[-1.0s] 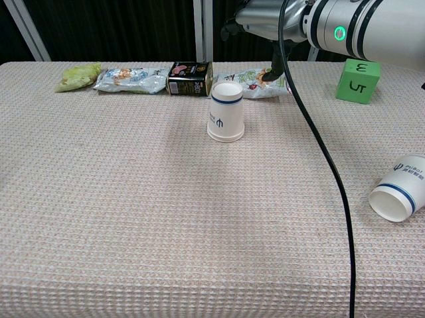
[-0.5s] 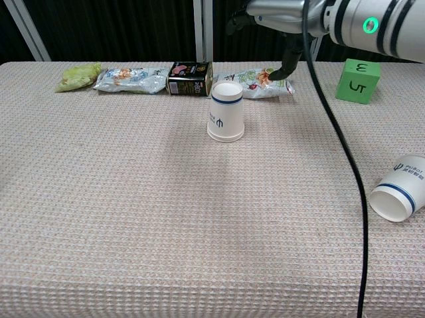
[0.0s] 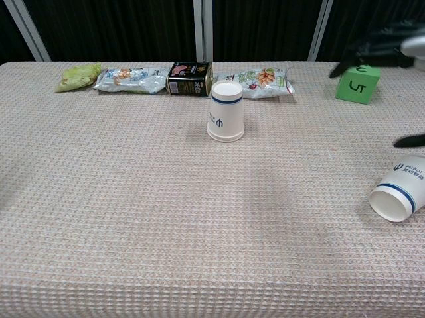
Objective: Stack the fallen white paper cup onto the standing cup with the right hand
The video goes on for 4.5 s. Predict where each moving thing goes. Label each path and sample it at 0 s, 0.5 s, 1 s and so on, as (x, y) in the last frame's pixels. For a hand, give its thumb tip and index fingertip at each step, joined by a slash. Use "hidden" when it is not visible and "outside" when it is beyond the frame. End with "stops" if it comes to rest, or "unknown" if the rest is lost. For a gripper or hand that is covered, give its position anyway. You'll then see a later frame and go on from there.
white paper cup with blue stripe: (403, 187) (403, 187) (402, 187) (367, 150) (283, 64) (226, 50) (221, 65) (223, 80) (226, 105) (226, 105)
black and silver robot hand: (395, 144)/(331, 76) (424, 204)/(369, 150) (421, 212)/(361, 180) (373, 170)/(340, 146) (279, 69)/(273, 51) (218, 50)/(221, 36) (212, 66)/(216, 49) (220, 85)/(220, 56) (267, 109)/(261, 59) (361, 91)/(350, 18)

